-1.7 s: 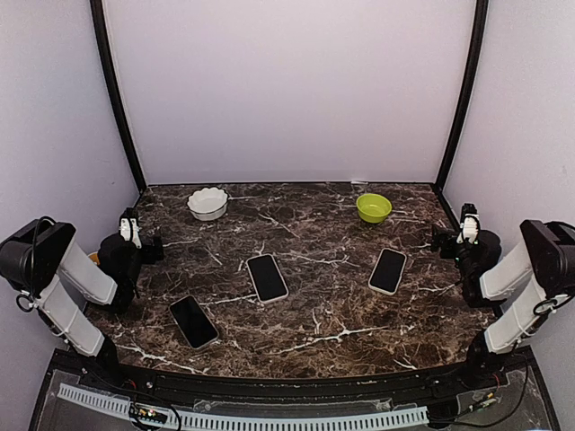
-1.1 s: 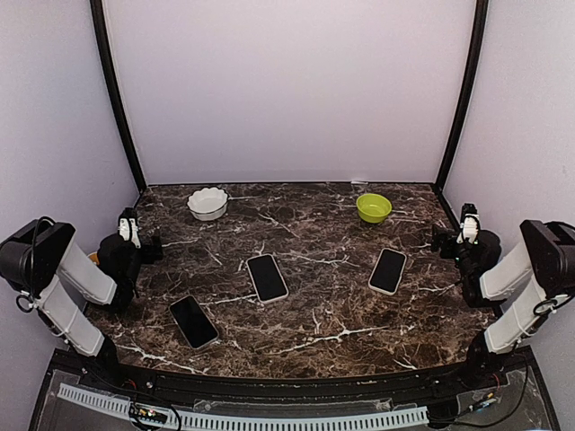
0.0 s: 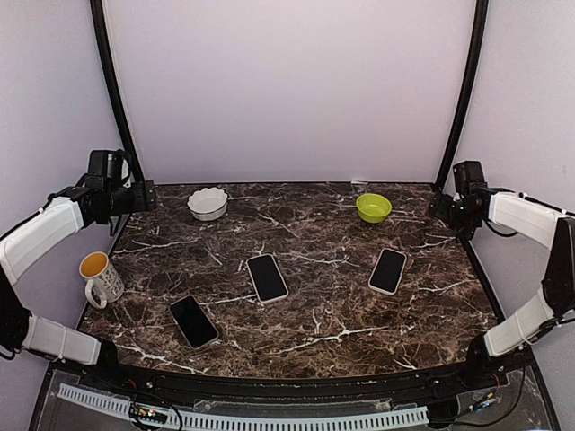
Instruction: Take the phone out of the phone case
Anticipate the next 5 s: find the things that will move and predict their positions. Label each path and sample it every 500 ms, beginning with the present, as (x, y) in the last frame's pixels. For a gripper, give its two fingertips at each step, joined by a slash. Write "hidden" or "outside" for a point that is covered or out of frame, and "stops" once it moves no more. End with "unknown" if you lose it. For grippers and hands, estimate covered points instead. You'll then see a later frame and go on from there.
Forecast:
black phone in white case: (387, 270) (387, 270) (387, 270) (387, 271) (387, 272) (387, 273) (365, 258) (336, 242) (296, 252) (284, 249) (275, 246)
robot's left gripper: (122, 200)/(154, 194) (133, 250)/(165, 246) (143, 258)/(176, 257) (138, 253)/(171, 253) (133, 248)/(167, 248) (133, 244)/(166, 244) (157, 244)/(185, 245) (192, 246)/(206, 242) (218, 235)/(229, 226) (238, 238)/(251, 230) (250, 244)/(255, 241)
robot's right gripper: (430, 211)/(458, 227) (400, 237)/(432, 250) (371, 262)/(404, 271) (373, 271)/(406, 277) (376, 271)/(409, 272) (374, 271)/(402, 273) (362, 267)/(388, 266) (325, 243)/(348, 237) (288, 264)/(308, 241) (268, 270)/(285, 242) (261, 265)/(278, 237)

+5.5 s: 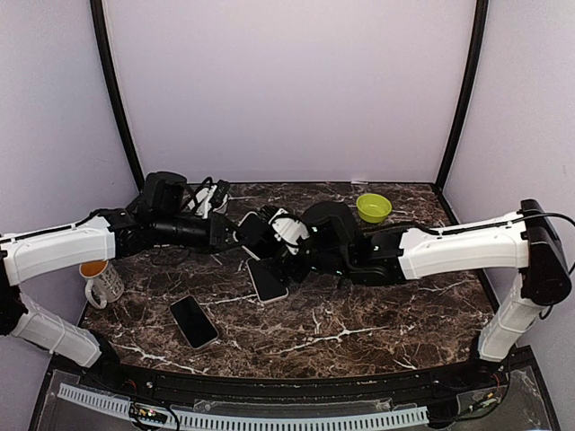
black phone in white case: (264, 243) (262, 219) (263, 192) (268, 171) (269, 168) (271, 167) (268, 175) (269, 199) (274, 223) (283, 242) (281, 248)
robot's left gripper: (248, 239)/(250, 238) (241, 217)/(243, 216) (242, 189)/(243, 187) (244, 170)/(244, 168) (244, 170)/(244, 168) (243, 169)/(243, 167) (242, 178)/(239, 167) (217, 190)/(208, 190) (226, 207)/(213, 213) (231, 221)/(218, 228) (228, 230)/(213, 238)
robot's right gripper: (262, 261)/(289, 229) (312, 204)/(348, 196) (310, 199)/(333, 205) (307, 185)/(313, 194) (297, 179)/(297, 185) (292, 176)/(290, 179) (289, 184)/(289, 184) (296, 203)/(295, 203) (300, 231)/(299, 229) (314, 244)/(313, 241) (315, 247)/(313, 243)

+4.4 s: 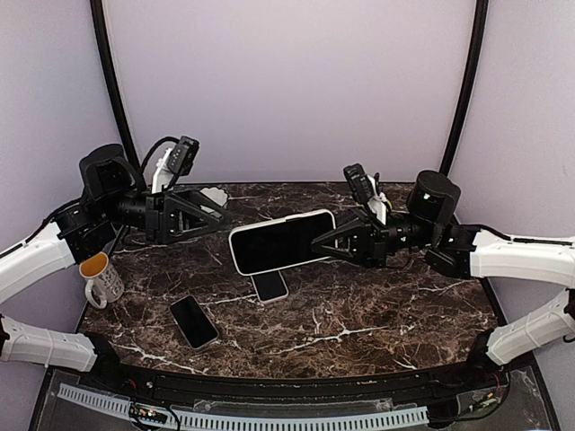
black phone in white case: (283, 242) (282, 247) (280, 250) (277, 246) (277, 247) (277, 251) (278, 255) (279, 263) (281, 274) (283, 282) (282, 276)
robot's left gripper: (231, 218)/(218, 225) (228, 230)/(213, 238) (235, 231)/(222, 238) (237, 239)/(226, 246) (235, 242)/(230, 246) (235, 247)/(230, 250) (235, 254)/(230, 257) (237, 262)/(232, 265) (240, 278)/(235, 279) (243, 281)/(239, 283) (245, 271)/(243, 274)
robot's right gripper: (312, 244)/(310, 241) (315, 246)/(313, 242) (309, 253)/(307, 249) (306, 247)/(304, 244) (305, 251)/(303, 247) (305, 253)/(303, 249) (305, 259)/(304, 254) (307, 266)/(305, 261) (308, 279)/(306, 274) stops

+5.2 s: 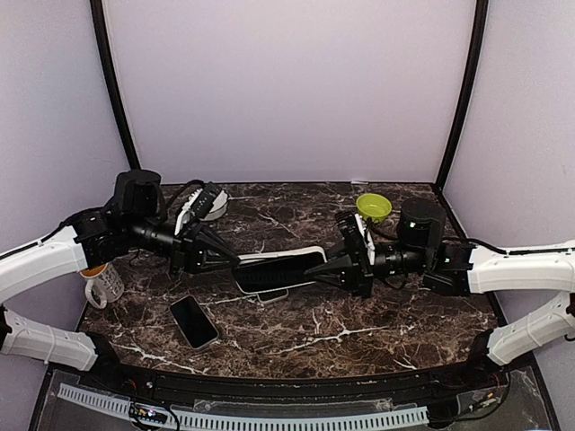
black phone in white case: (279, 270) (269, 251) (268, 235) (288, 207) (299, 192) (301, 185) (300, 182) (294, 173) (276, 175) (261, 178) (254, 183)
robot's left gripper: (241, 259)/(240, 263) (234, 228)/(235, 239) (216, 205)/(227, 218) (194, 195)/(215, 207) (191, 205)/(213, 215) (195, 211)/(217, 222) (199, 209)/(216, 218) (211, 209)/(213, 221) (222, 210)/(218, 219) (223, 209)/(218, 215) (221, 208)/(215, 213)
robot's right gripper: (304, 274)/(304, 269) (292, 253)/(292, 250) (291, 238)/(292, 236) (305, 211)/(308, 209) (311, 200)/(314, 199) (313, 192)/(316, 192) (313, 188)/(316, 188) (309, 180)/(311, 180) (296, 182)/(297, 182) (286, 185)/(286, 185) (279, 187)/(278, 188)

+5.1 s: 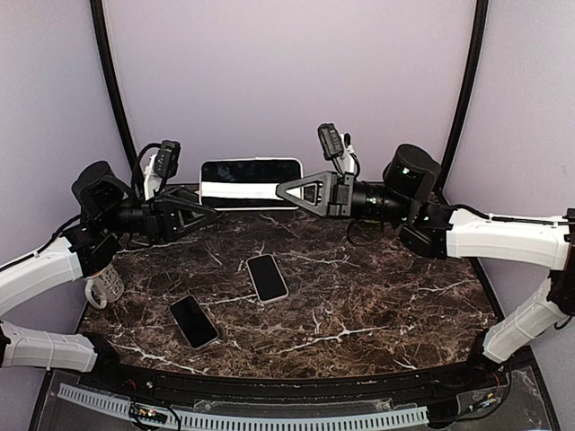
black phone in white case: (252, 184) (249, 188) (245, 186) (241, 186) (239, 185) (237, 183) (237, 175) (239, 159) (241, 153) (242, 151) (247, 158)
robot's left gripper: (221, 208)/(215, 214) (220, 209)/(215, 214) (216, 210)/(212, 214) (211, 206)/(208, 210) (210, 204)/(206, 207) (208, 196)/(204, 199) (205, 193)/(202, 196) (206, 172)/(202, 176) (207, 161)/(202, 165) (205, 151)/(201, 155) (194, 162)/(182, 174)
robot's right gripper: (278, 189)/(278, 189) (276, 192)/(275, 193) (273, 191)/(272, 192) (269, 187)/(268, 190) (267, 188)/(266, 191) (266, 186)/(265, 189) (265, 184)/(264, 187) (268, 169)/(266, 173) (272, 160)/(269, 164) (274, 158)/(271, 162) (270, 165)/(268, 168)

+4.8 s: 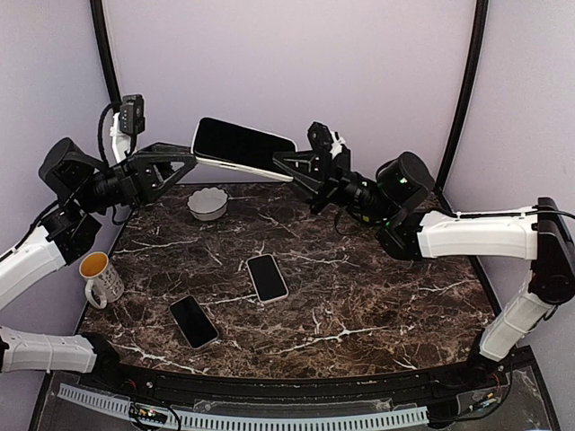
black phone in white case: (243, 149) (253, 177) (263, 205) (265, 209) (258, 213) (258, 214) (258, 213) (258, 214) (256, 212) stops
robot's left gripper: (200, 152)/(193, 159) (179, 178)/(172, 189) (194, 195)/(183, 205) (203, 213)/(187, 221) (202, 219)/(183, 227) (203, 220)/(185, 228) (204, 221)/(185, 229) (206, 223)/(190, 232) (209, 221)/(194, 229) (211, 213)/(205, 220) (210, 212)/(208, 218)
robot's right gripper: (273, 158)/(271, 162) (283, 172)/(283, 174) (290, 214)/(291, 213) (294, 214)/(293, 211) (287, 216)/(286, 214) (287, 216)/(286, 214) (286, 215)/(285, 214) (286, 217)/(285, 216) (284, 217)/(283, 216) stops

